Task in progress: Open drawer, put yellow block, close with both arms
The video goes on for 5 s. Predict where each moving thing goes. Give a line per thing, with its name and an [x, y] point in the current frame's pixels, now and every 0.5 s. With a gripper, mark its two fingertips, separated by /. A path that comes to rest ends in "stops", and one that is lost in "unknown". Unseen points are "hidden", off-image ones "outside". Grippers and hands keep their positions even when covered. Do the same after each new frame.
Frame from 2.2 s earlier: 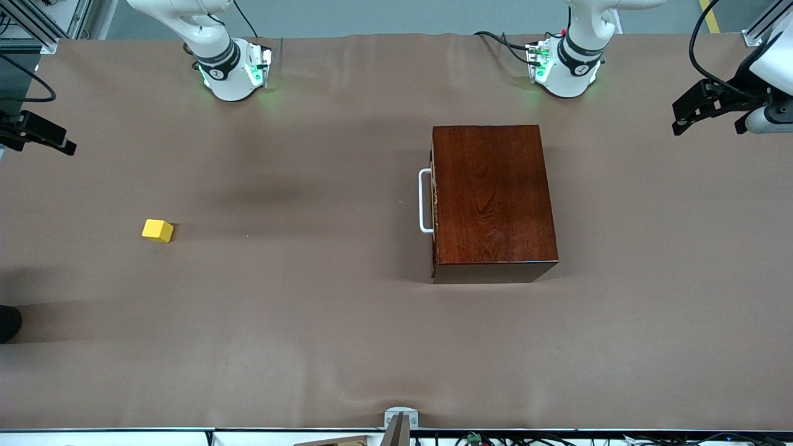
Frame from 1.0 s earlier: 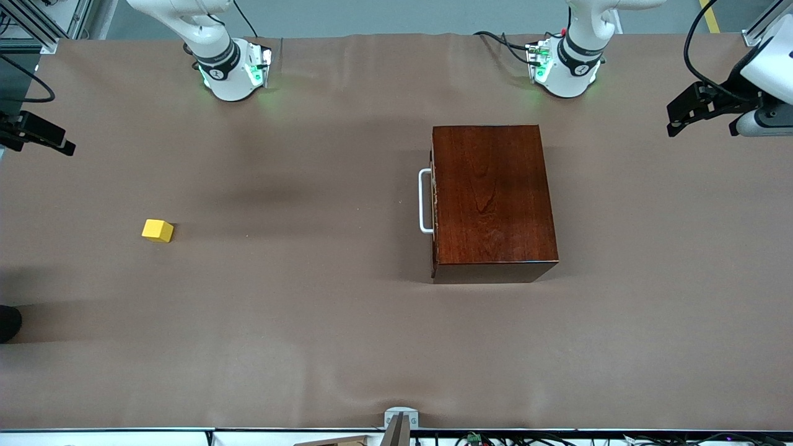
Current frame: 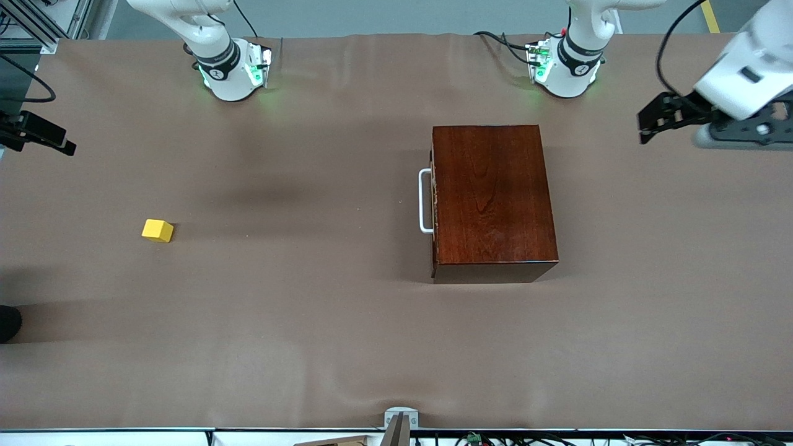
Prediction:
wooden drawer with white handle: [483, 202] [483, 202] [483, 202] [483, 202] [483, 202] [483, 202] [483, 202] [483, 202] [481, 202] [472, 202] [461, 203]
robot's left gripper: [642, 140]/[698, 143] [563, 159]/[614, 163] [485, 179]/[532, 186] [425, 195]/[468, 199] [399, 206]/[437, 207] [385, 216]/[421, 214] [392, 208]/[426, 204] [394, 208]/[427, 202] [391, 211]/[423, 203] [376, 214]/[409, 205] [366, 217]/[398, 206]

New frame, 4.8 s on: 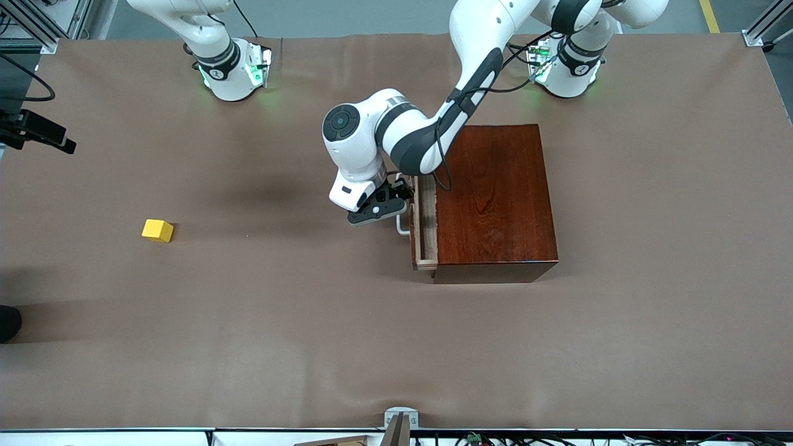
wooden drawer with white handle: [462, 203] [458, 203] [445, 204] [436, 204] stops
robot's left gripper: [367, 215]/[400, 205] [363, 218]/[396, 206] [349, 220]/[382, 207] [341, 221]/[373, 208] [334, 216]/[371, 203] [385, 209]/[427, 192] [484, 200]/[532, 180] [607, 187]/[668, 176] [676, 180]/[739, 170] [703, 150]/[766, 139] [705, 141]/[762, 133]
robot's right gripper: [25, 145]/[72, 149] [21, 146]/[69, 151] [35, 169]/[79, 175] [41, 184]/[82, 192] [48, 199]/[89, 207] [74, 217]/[111, 226] [97, 222]/[129, 231] [118, 226]/[148, 234] [131, 230]/[160, 237] [144, 230]/[161, 234] [140, 226]/[157, 229]

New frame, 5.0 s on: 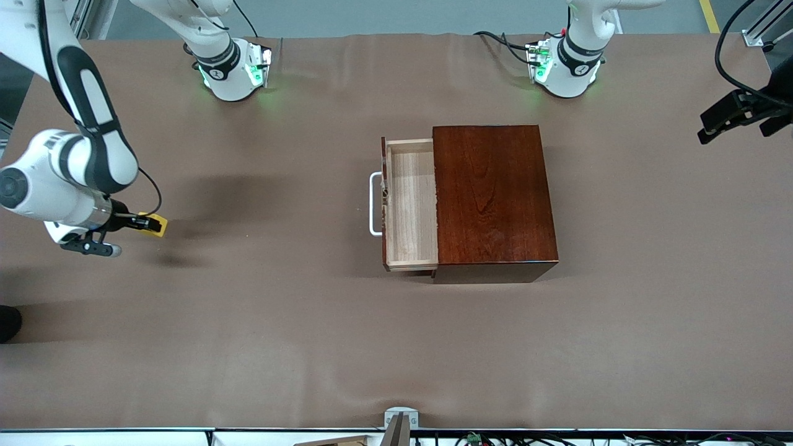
yellow block: [152, 225] [139, 207] [154, 190] [216, 173] [279, 155] [334, 146] [366, 161] [397, 176] [410, 184] stops
robot's left gripper: [703, 140]/[761, 132] [694, 133]/[751, 126] [694, 133]/[751, 126] [701, 130]/[757, 122] [695, 129]/[752, 122] [693, 129]/[750, 122] [693, 129]/[749, 122] [689, 128]/[746, 121] [694, 125]/[751, 118] stops
robot's right gripper: [139, 225]/[157, 228] [123, 208]/[142, 210] [139, 189]/[158, 194] [206, 167]/[224, 179] [254, 152]/[270, 168] [328, 145]/[339, 164] [364, 166]/[369, 186] [394, 168]/[397, 190] [406, 174]/[409, 194] [403, 181]/[406, 201] [403, 179]/[408, 207]

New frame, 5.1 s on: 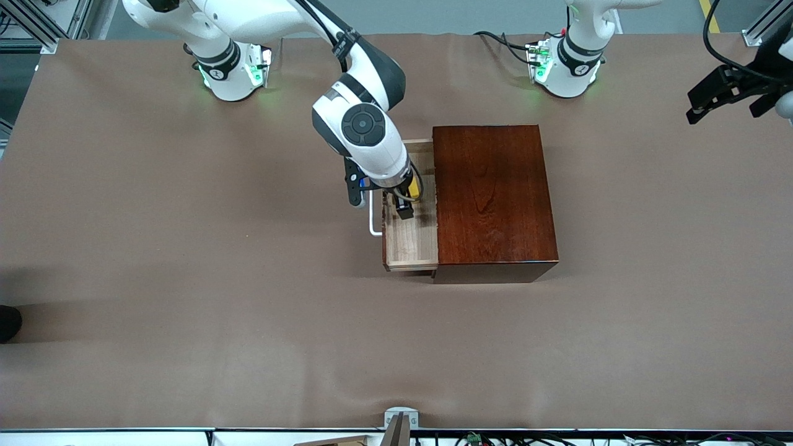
yellow block: [408, 190] [406, 191] [406, 191] [406, 191] [406, 191] [406, 191] [409, 191] [428, 190] hidden hidden hidden
wooden drawer with white handle: [435, 204] [435, 204] [435, 204] [435, 204] [435, 204] [435, 204] [438, 204] [464, 203] [483, 202] stops
robot's left gripper: [691, 120]/[750, 113] [658, 115]/[716, 107] [545, 125]/[598, 119] [425, 147]/[469, 135] [335, 184]/[367, 164] [322, 202]/[345, 179] [351, 214]/[364, 186] [393, 219]/[400, 187] [409, 223]/[415, 190] [433, 212]/[457, 177] [522, 173]/[565, 145]
robot's right gripper: [403, 178]/[409, 210] [383, 182]/[386, 220] [334, 180]/[344, 219] [255, 172]/[274, 212] [192, 167]/[219, 202] [140, 164]/[176, 187] [83, 154]/[132, 161] [48, 150]/[98, 150] [39, 151]/[90, 146] [36, 148]/[86, 141] [28, 147]/[80, 138]

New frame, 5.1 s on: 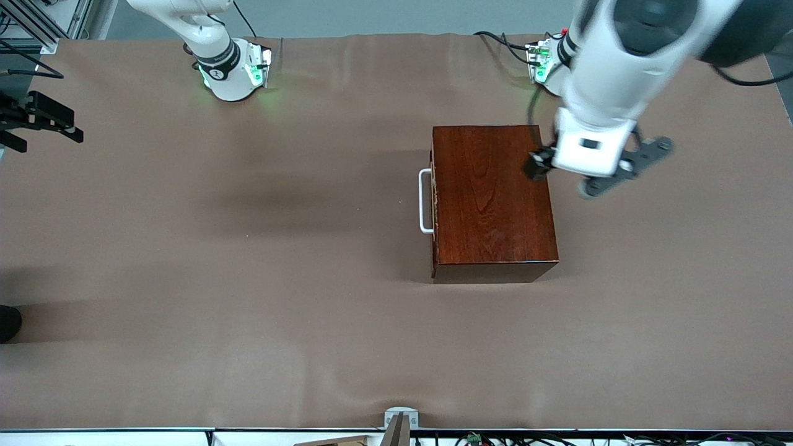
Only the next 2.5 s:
robot's left gripper: [540, 175]/[585, 150] [638, 153]/[694, 145] [680, 145]/[741, 139] [669, 147]/[728, 143] [663, 131]/[720, 126] [668, 127]/[723, 122]

